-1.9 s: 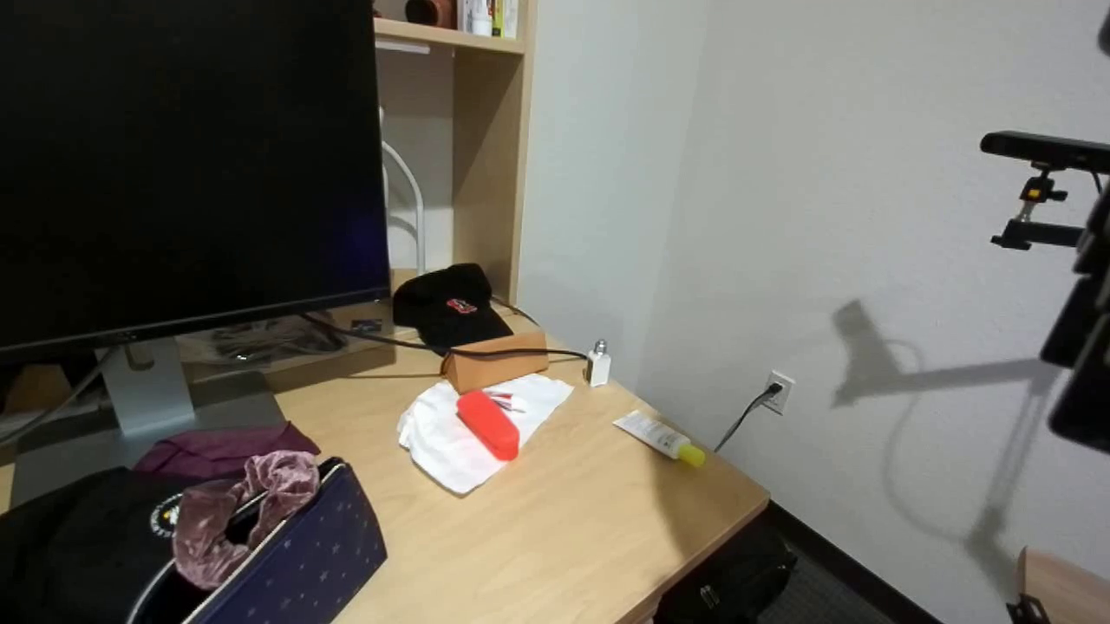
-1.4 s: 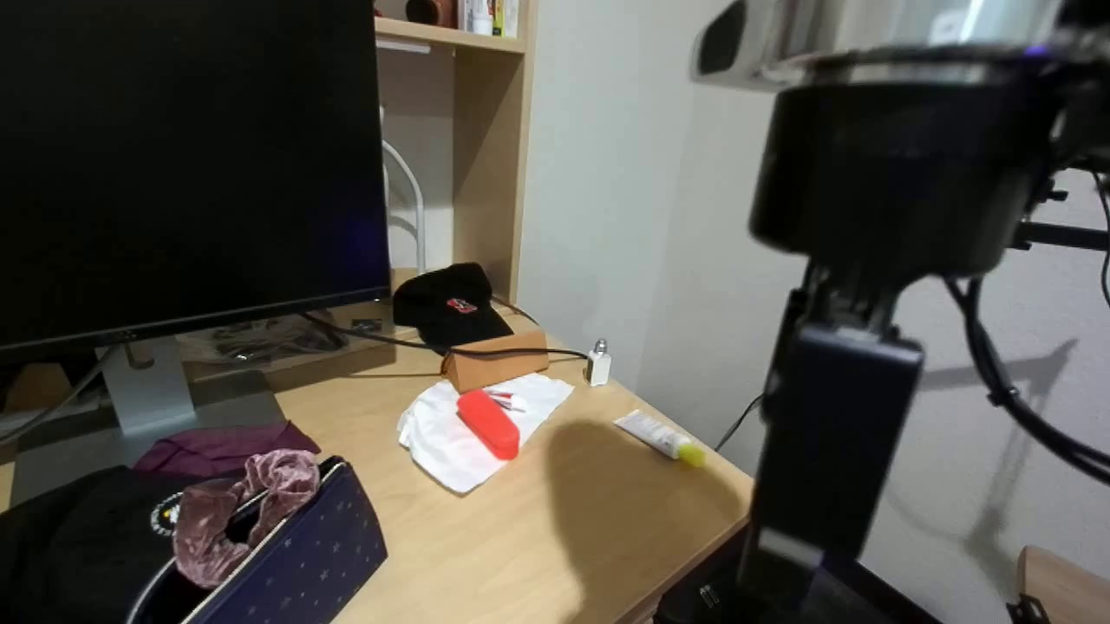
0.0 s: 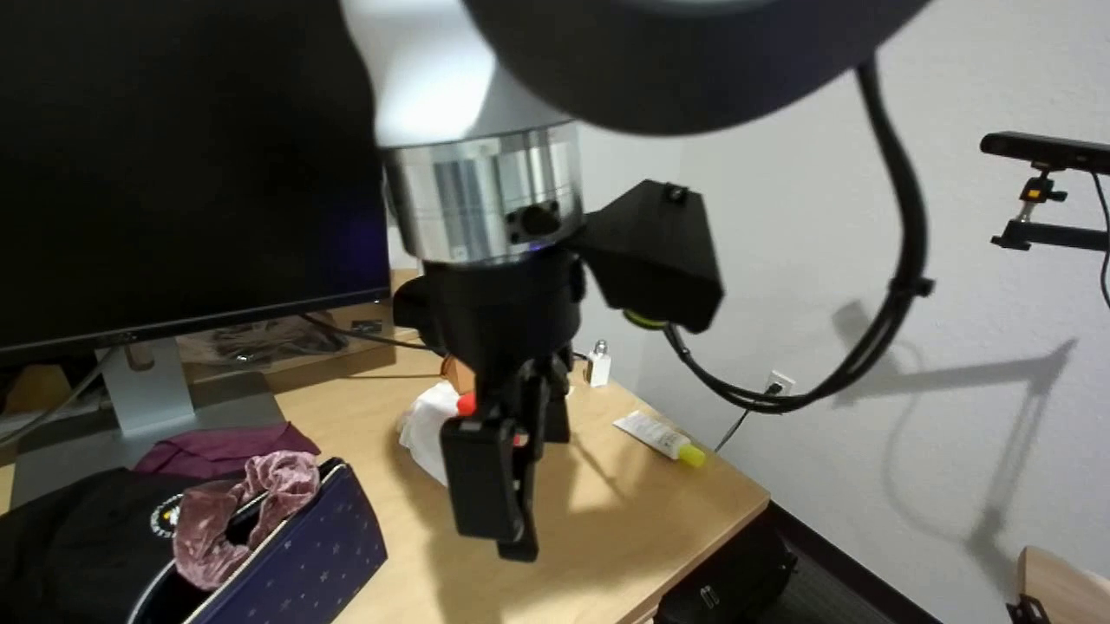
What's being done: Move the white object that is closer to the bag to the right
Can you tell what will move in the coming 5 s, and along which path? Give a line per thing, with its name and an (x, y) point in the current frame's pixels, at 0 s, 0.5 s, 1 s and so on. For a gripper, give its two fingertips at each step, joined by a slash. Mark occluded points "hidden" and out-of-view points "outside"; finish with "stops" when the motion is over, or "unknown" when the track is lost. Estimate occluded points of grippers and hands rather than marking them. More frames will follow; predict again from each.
gripper: (560, 440)/(526, 544) (430, 523)/outside (360, 612)/outside (346, 620)/outside outside outside outside outside outside outside outside

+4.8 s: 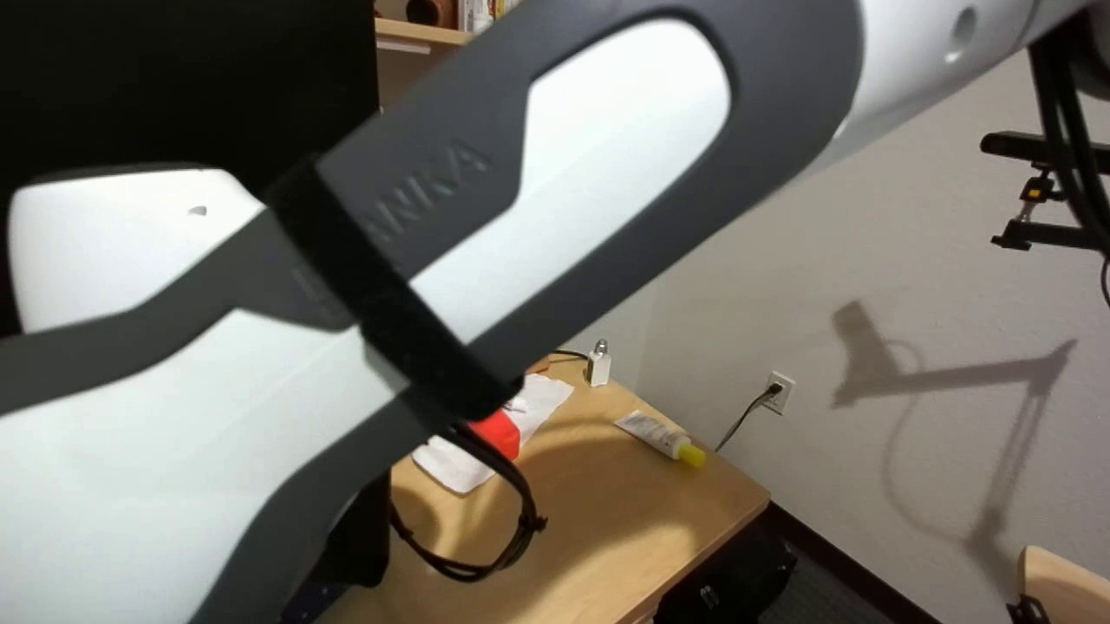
white and teal contact lens case: hidden hidden (343, 621) (383, 609) (445, 598) (503, 595) (553, 593) stops
gripper: outside outside (335, 619)/outside (402, 576)/(387, 609) (482, 573)/(466, 601) (578, 575)/(559, 601) (576, 542)/(535, 607) (567, 541)/outside (543, 550)/outside (530, 553)/outside (534, 550)/outside

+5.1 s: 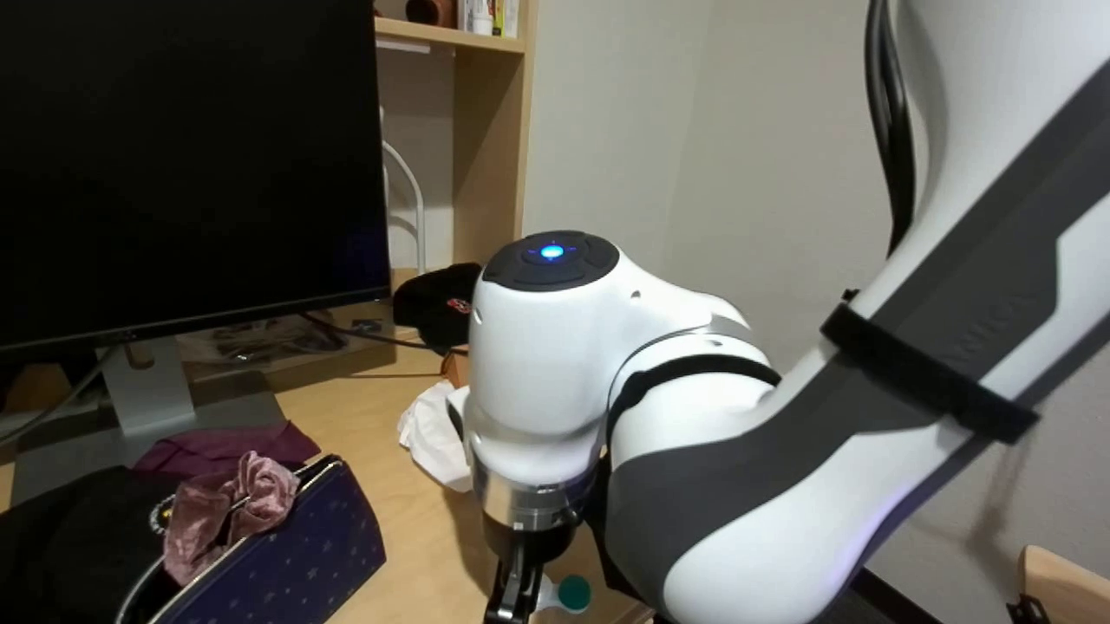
white and teal contact lens case: (553, 593) (553, 593) (553, 581) (552, 550) (552, 519) (567, 504) (579, 496) (581, 491) (584, 491) (587, 501) (590, 511)
gripper: (533, 551)/outside (544, 547)/outside (537, 564)/(526, 608) (537, 561)/(527, 592) (556, 500)/(543, 524) (581, 471)/(565, 487) (598, 483)/(578, 491) (597, 476)/(575, 477) (612, 506)/(589, 514) (614, 517)/(577, 537) (609, 502)/(547, 549)

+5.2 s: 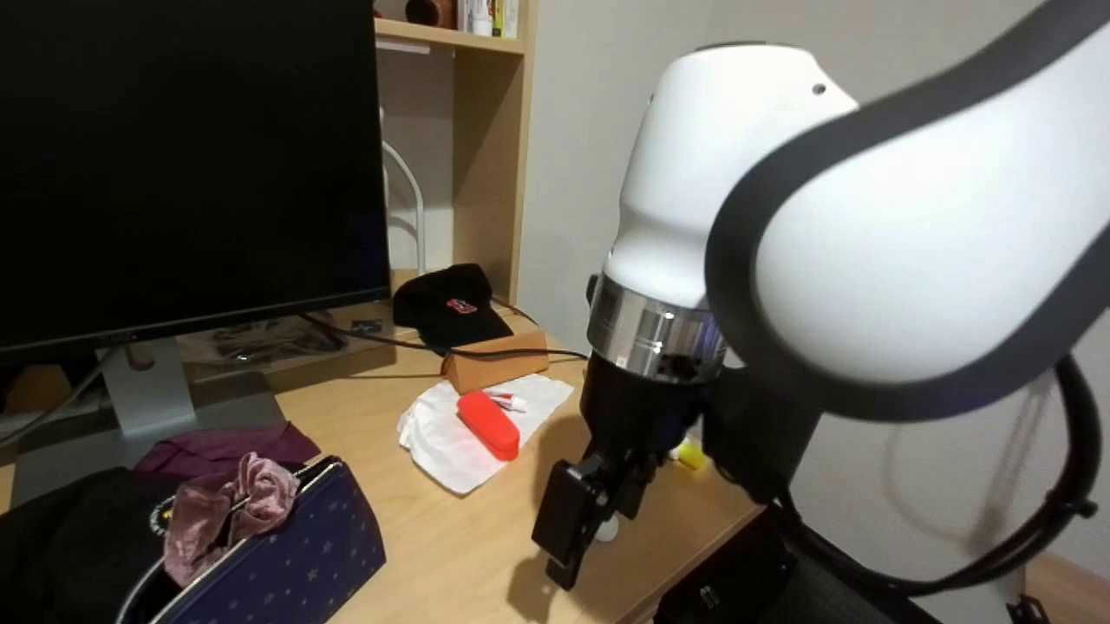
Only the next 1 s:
gripper: (621, 513)/(561, 573) (749, 510)/(713, 593) (803, 377)/(761, 424)

